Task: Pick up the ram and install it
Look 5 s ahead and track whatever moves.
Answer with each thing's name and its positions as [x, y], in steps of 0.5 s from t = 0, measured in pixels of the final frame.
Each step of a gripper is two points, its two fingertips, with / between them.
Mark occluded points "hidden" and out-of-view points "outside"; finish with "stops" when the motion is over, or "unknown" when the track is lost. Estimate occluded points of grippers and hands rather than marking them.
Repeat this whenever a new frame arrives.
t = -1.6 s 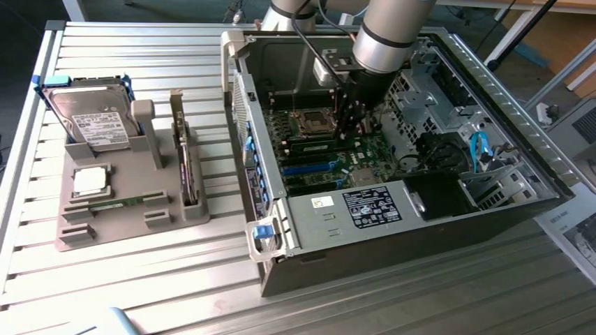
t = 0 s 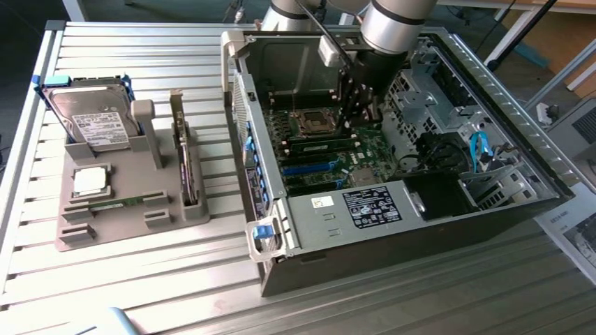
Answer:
black two-finger gripper: [344, 133]/[342, 129] [346, 128]/[344, 125] [347, 123]/[346, 119] [349, 119]/[347, 115] [351, 114]/[349, 110] [353, 111]/[351, 107] [355, 105]/[353, 102] [357, 100]/[355, 96] stops

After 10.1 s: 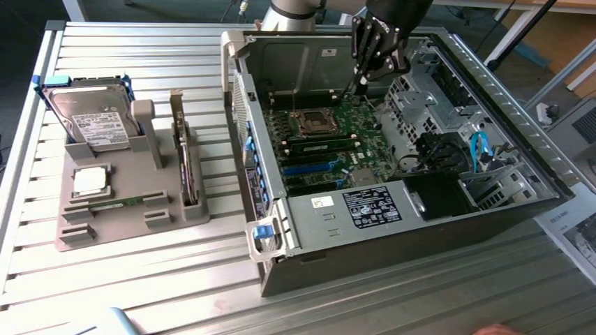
black two-finger gripper: [359, 94]/[359, 92] [359, 94]/[359, 92] [359, 94]/[359, 92] [363, 94]/[362, 92] [368, 94]/[367, 92] [377, 93]/[376, 91] [384, 93]/[383, 91] [388, 93]/[387, 91] [389, 94]/[388, 92] stops

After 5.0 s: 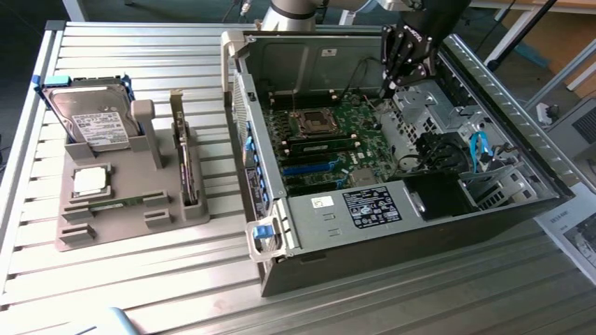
black two-finger gripper: [386, 98]/[386, 96] [385, 100]/[384, 98] [384, 102]/[383, 100] [383, 104]/[382, 103] [381, 107]/[380, 105] [379, 109]/[379, 107] [378, 112]/[377, 110] [376, 115]/[375, 113] [374, 118]/[373, 116] [373, 121]/[372, 119] [371, 124]/[370, 122]

